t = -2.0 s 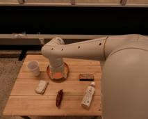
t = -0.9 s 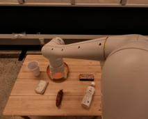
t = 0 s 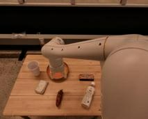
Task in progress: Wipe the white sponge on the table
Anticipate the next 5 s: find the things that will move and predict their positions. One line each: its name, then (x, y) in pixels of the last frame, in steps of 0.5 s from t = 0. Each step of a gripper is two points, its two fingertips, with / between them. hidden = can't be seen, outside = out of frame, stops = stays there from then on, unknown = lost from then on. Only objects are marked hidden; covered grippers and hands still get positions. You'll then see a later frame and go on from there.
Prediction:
white sponge: (41, 87) (41, 87) (41, 87) (41, 87) (41, 87) (41, 87) (41, 87) (40, 88) (38, 89) (34, 93) (30, 98)
robot's right gripper: (52, 78)/(66, 76) (45, 78)/(59, 77) (35, 82)/(48, 80) (34, 86)/(47, 83) (34, 87)/(47, 84) (34, 88)/(47, 85) (40, 88)/(43, 87) (41, 87)/(42, 87) (36, 89)/(37, 88) (33, 91)/(34, 91) (27, 99)/(28, 99)

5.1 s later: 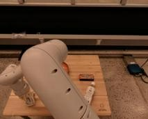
white sponge: (30, 99) (34, 97) (39, 94) (42, 92) (48, 86) (46, 86) (43, 86) (42, 87) stops
robot's right gripper: (28, 100)/(29, 99) (37, 95)/(38, 95) (38, 95)/(39, 94) (42, 92)/(43, 91) (47, 86)/(48, 85) (44, 85)/(45, 85) (41, 86)/(42, 86) (39, 87)/(40, 86) stops

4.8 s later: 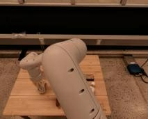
white sponge: (42, 87) (40, 89) (39, 93) (42, 91) (46, 90) (43, 89) (37, 92) (38, 95) (43, 93) (46, 90) (43, 90)
robot's right gripper: (39, 87)/(40, 86) (38, 90)/(39, 89) (37, 93)/(38, 92) (41, 94)/(42, 94) (46, 90)/(47, 90) (41, 88)/(42, 88) (32, 93)/(33, 92) (34, 96)/(35, 96) (41, 94)/(42, 94) (40, 91)/(49, 88) (33, 92)/(49, 86)

